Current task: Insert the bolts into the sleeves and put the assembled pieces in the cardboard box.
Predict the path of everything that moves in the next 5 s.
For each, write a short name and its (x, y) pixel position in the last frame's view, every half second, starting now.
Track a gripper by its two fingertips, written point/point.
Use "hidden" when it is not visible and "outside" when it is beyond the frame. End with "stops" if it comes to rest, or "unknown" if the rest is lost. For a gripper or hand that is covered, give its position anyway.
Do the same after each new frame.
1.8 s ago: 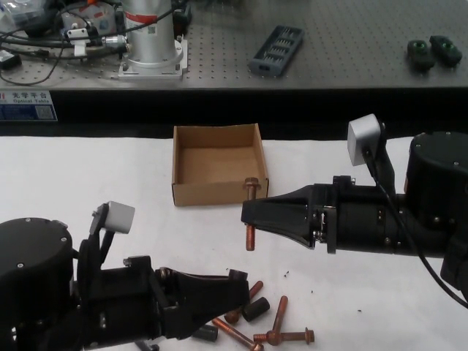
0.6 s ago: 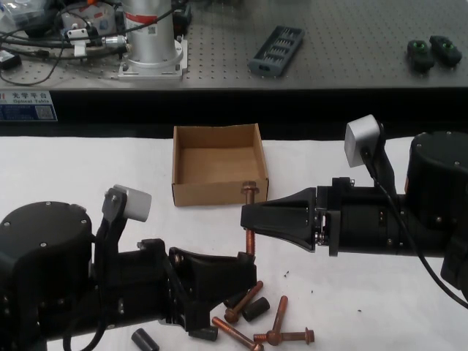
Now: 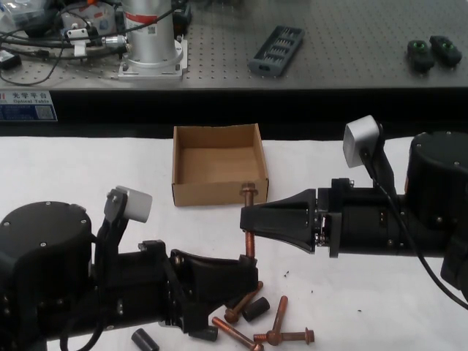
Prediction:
copper flange bolt: (249, 220) (260, 241) (259, 243) (259, 245) (262, 236) (249, 210) (225, 175) (205, 163) (209, 157) (203, 149) (192, 154)
black cylindrical sleeve: (247, 268) (249, 282) (251, 278) (253, 275) (257, 265) (245, 229) (224, 176) (206, 152) (210, 148) (204, 142) (194, 148)
robot's left gripper: (243, 274)/(250, 278) (244, 285)/(251, 288) (244, 277)/(251, 276) (254, 284)/(260, 284) (257, 277)/(264, 282) (251, 230)/(259, 235) (234, 129)/(245, 130) (206, 154)/(216, 155) (215, 146)/(224, 147) (207, 146)/(215, 146) (197, 148)/(205, 150)
robot's right gripper: (247, 219)/(248, 220) (257, 245)/(258, 246) (258, 240)/(259, 242) (252, 252)/(253, 253) (254, 259)/(254, 259) (263, 210)/(263, 212) (267, 226)/(266, 231) (304, 187)/(302, 189) (348, 162)/(346, 164) (355, 159)/(353, 161) (354, 156)/(352, 157)

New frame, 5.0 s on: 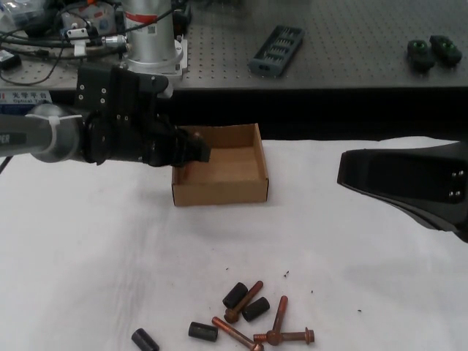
copper flange bolt: (192, 154) (205, 181) (211, 182) stops
black cylindrical sleeve: (194, 148) (206, 181) (212, 182) stops
robot's left gripper: (197, 148)/(205, 150) (192, 150)/(208, 154) (190, 122)/(207, 123) (141, 141)/(159, 143) (108, 242)/(129, 240) (131, 304)/(151, 291) (110, 314)/(132, 298) (119, 328)/(139, 309) (105, 326)/(123, 307) (130, 329)/(149, 310) (130, 335)/(147, 319)
robot's right gripper: (354, 156)/(352, 157) (354, 157)/(352, 158) (342, 185)/(341, 187) (343, 132)/(344, 132) (387, 136)/(391, 137) (388, 153)/(392, 153) (388, 153)/(392, 153) (390, 152)/(394, 152) (399, 149)/(403, 149) (393, 160)/(397, 160) (393, 160)/(397, 160)

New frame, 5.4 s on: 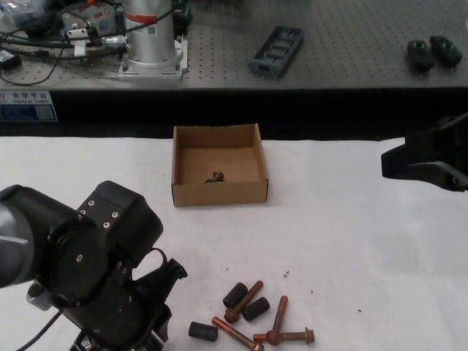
black cylindrical sleeve: (148, 341) (148, 341) (148, 341) (148, 341) (148, 341) (150, 343) hidden hidden (158, 150) (133, 137) (113, 128)
robot's left gripper: outside/(160, 338) outside/(163, 335) outside/(160, 337) outside/(165, 335) outside/(169, 336) outside/(165, 346) outside (174, 261)/(187, 257) (150, 158)/(165, 158) (113, 118)/(129, 121) (106, 139)/(122, 142)
robot's right gripper: (393, 160)/(397, 160) (393, 160)/(397, 160) (395, 165)/(398, 165) (395, 165)/(399, 166) (395, 166)/(399, 166) (398, 177)/(402, 177) (398, 177)/(402, 178) (386, 212)/(390, 213) (352, 264)/(356, 264) (281, 299)/(287, 300) (259, 303)/(276, 312)

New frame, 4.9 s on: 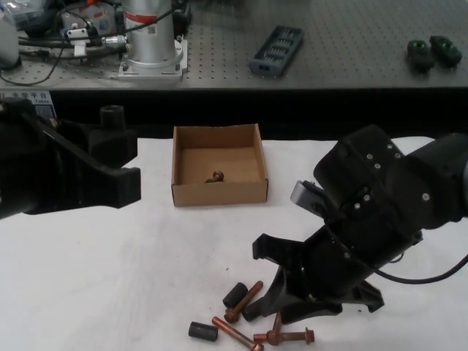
black cylindrical sleeve: (113, 127) (113, 128) (113, 129) (113, 129) (113, 129) (113, 129) (113, 129) (113, 129) (113, 129) (103, 120) (97, 116)
copper flange bolt: (286, 337) (286, 337) (282, 337) (282, 327) (282, 322) (282, 317) (279, 312) (279, 312) (272, 316) stops
copper flange bolt: (278, 322) (278, 322) (276, 322) (276, 312) (275, 308) (274, 306) (272, 303) stops
robot's left gripper: (106, 137)/(122, 140) (106, 139)/(122, 142) (106, 141)/(122, 144) (106, 140)/(122, 144) (106, 140)/(122, 144) (106, 140)/(122, 144) (106, 140)/(122, 144) (106, 140)/(122, 144) (106, 140)/(122, 144) (101, 136)/(117, 140) (86, 124)/(103, 128)
robot's right gripper: (264, 307)/(281, 315) (275, 332)/(292, 343) outside (277, 342)/outside (297, 322)/(310, 335) (298, 307)/(312, 319) (299, 295)/(305, 301) (297, 289)/(308, 303) (274, 308)/(284, 323) (279, 305)/(289, 319) (294, 300)/(304, 315)

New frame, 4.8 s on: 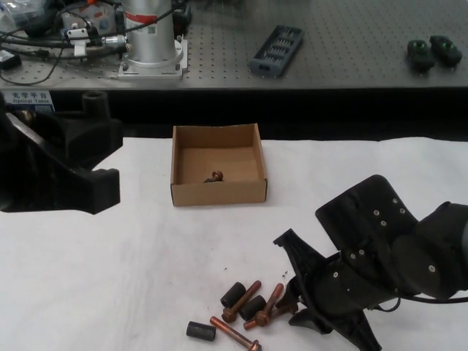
black cylindrical sleeve: (97, 114) (96, 118) (91, 118) (82, 114) (79, 115) stops
copper flange bolt: (272, 315) (272, 315) (271, 315) (268, 315) (279, 317) (311, 319) (356, 315) (336, 331) (323, 341) (322, 343) (322, 345)
copper flange bolt: (270, 306) (270, 306) (269, 306) (266, 307) (272, 309) (290, 317) (317, 341) (304, 345) (296, 348) stops
robot's left gripper: (90, 126)/(107, 131) (86, 132)/(103, 136) (80, 128)/(97, 133) (72, 124)/(89, 129) stops
robot's right gripper: (285, 303)/(295, 318) (294, 299)/(304, 314) (287, 297)/(296, 311) (285, 302)/(293, 316) (290, 305)/(298, 316) (332, 299)/(344, 305) (356, 294)/(368, 295) (323, 317)/(334, 315) (315, 318)/(337, 317) (317, 333)/(340, 332) (326, 343)/(349, 342)

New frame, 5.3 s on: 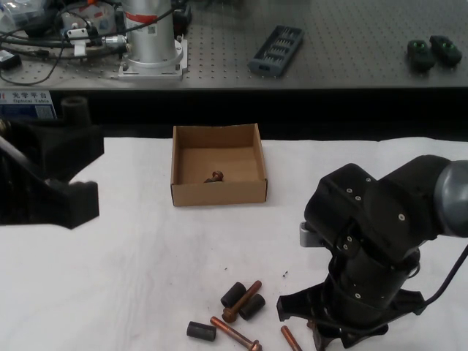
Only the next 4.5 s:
black cylindrical sleeve: (78, 121) (94, 172) (110, 206) (126, 216) (142, 225) (172, 249) (190, 274) (217, 266) (242, 299) (262, 325)
copper flange bolt: (322, 347) (321, 348) (321, 349) hidden hidden hidden (292, 260) (302, 200) (304, 218) (306, 233)
robot's left gripper: (68, 130)/(85, 134) (91, 225)/(106, 231) (97, 213)/(112, 218) (100, 214)/(115, 220) (130, 233)/(143, 241) (161, 263)/(174, 273) (184, 287)/(196, 294) (216, 278)/(228, 283) (249, 321)/(258, 327) (261, 339)/(270, 344)
robot's right gripper: (321, 341)/(344, 340) (317, 342)/(340, 343) (311, 348)/(331, 347) (312, 348)/(330, 347) (319, 347)/(328, 346) (314, 337)/(318, 336) (290, 250)/(294, 250) (300, 199)/(304, 199) (308, 227)/(312, 227) (301, 228)/(304, 228)

